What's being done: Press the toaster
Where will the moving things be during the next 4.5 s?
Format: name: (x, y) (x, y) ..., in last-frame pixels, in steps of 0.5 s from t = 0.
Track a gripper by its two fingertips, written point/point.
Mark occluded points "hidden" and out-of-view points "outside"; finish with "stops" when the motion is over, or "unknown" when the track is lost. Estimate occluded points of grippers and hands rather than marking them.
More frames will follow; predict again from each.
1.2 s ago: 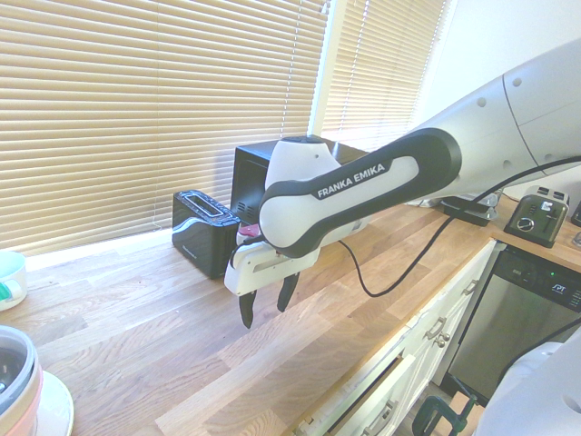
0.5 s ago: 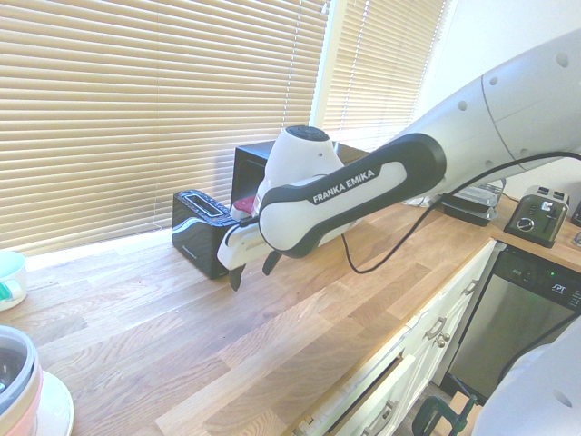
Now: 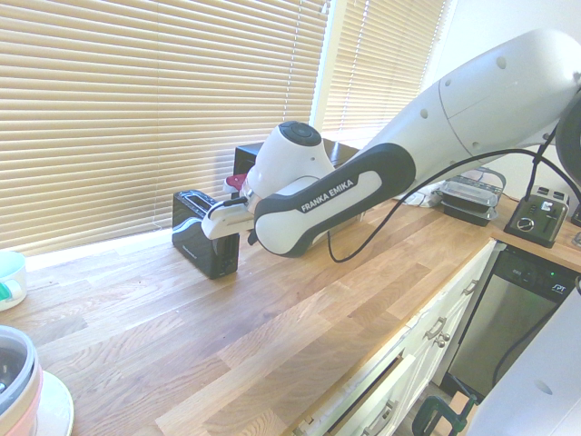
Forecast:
robot gripper: (217, 255)/(251, 244) (219, 245)/(242, 238) (219, 231)/(228, 228) (216, 224)/(220, 223) (215, 224)/(218, 223) (218, 224)/(221, 223) (222, 227)/(225, 226) (227, 232)/(230, 231) (229, 244)/(231, 243) (228, 252)/(231, 251)

